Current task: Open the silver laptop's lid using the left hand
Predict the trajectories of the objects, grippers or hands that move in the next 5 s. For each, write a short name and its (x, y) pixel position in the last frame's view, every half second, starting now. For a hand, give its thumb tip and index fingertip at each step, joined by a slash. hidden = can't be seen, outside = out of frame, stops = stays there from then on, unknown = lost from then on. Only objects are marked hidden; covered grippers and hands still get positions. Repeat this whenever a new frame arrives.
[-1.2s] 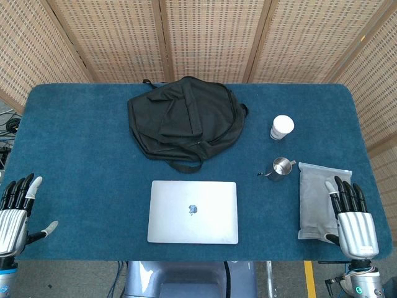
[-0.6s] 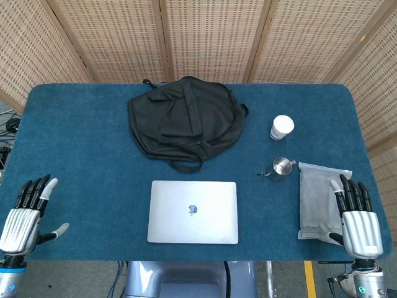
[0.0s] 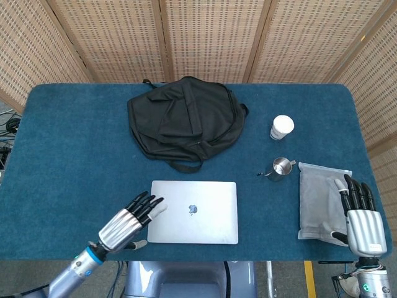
silver laptop: (193, 212) (193, 212) (193, 212) (193, 211) (195, 206) (196, 199) (196, 194) stops
left robot hand: (146, 242)/(166, 206) (177, 247)/(203, 216) (188, 249)/(216, 220) (193, 246)/(219, 219) (195, 239)/(218, 215) (196, 226)/(216, 202) (196, 206)/(213, 177) (191, 193)/(206, 162) (185, 184)/(198, 153) (184, 183)/(197, 152) (181, 174)/(194, 143)
right robot hand: (324, 224)/(336, 181) (326, 223)/(339, 179) (328, 221)/(341, 179) (328, 221)/(342, 178) (327, 221)/(341, 178) (322, 223)/(331, 182) (298, 225)/(289, 197) (268, 227)/(250, 213) (251, 232)/(236, 218) (241, 237)/(225, 222) (241, 237)/(225, 223)

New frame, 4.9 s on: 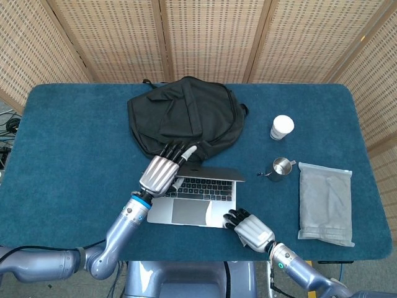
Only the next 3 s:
silver laptop: (194, 196) (194, 191) (194, 183) (194, 178) stops
left robot hand: (183, 178)/(196, 147) (175, 159)/(184, 128) (166, 143)/(172, 111) (157, 134)/(162, 103) (149, 130)/(153, 96) (113, 136)/(106, 93) (76, 151)/(55, 100)
right robot hand: (241, 237)/(225, 223) (241, 237)/(225, 222) (238, 238)/(221, 223) (237, 238)/(221, 226) (239, 233)/(224, 223) (268, 211)/(252, 200) (306, 192)/(291, 179)

